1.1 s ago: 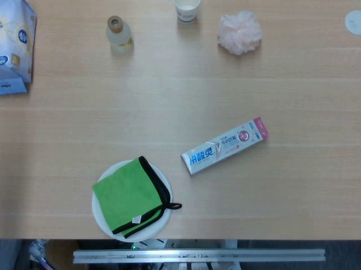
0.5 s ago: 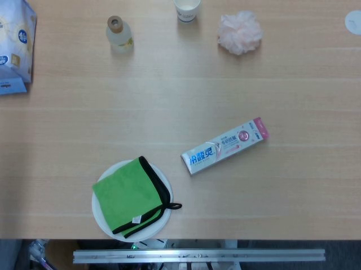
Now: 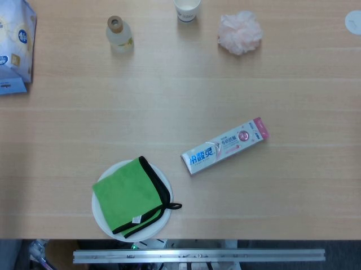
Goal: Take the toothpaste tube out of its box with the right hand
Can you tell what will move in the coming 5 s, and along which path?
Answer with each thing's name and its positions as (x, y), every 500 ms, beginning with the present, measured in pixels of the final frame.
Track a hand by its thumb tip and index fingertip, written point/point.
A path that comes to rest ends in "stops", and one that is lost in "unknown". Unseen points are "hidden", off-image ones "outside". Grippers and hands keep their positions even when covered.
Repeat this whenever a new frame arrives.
white and pink toothpaste box: (225, 146) (225, 146) (225, 146) (225, 146) (225, 146) (225, 146) (225, 146) (226, 147) (229, 147) (225, 137) (226, 114)
right robot hand: outside (328, 130)/(319, 97) (279, 131)/(257, 96) (249, 143)/(218, 112) (234, 154)/(200, 130) (229, 161)/(195, 138) (228, 164)/(196, 141) (229, 164)/(201, 143) (229, 162)/(206, 143) (228, 150)/(208, 129) (232, 127)/(215, 101)

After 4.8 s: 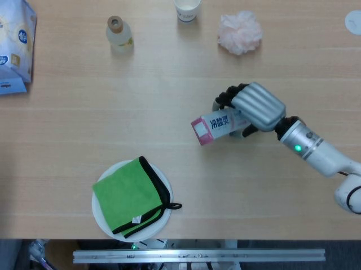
white and pink toothpaste box: (227, 122) (225, 103) (228, 91) (233, 84) (235, 94) (252, 102) (259, 109) (266, 130) (269, 138) stops
floral toothpaste tube: hidden hidden hidden (193, 103) (193, 111) stops
right robot hand: (231, 134)/(214, 110) (234, 117)/(217, 86) (243, 107)/(223, 72) (249, 102)/(229, 65) (248, 105)/(230, 74) (259, 114)/(246, 86) (265, 120)/(250, 92) (268, 120)/(245, 80) (284, 113)/(262, 60) (345, 133)/(337, 97) outside

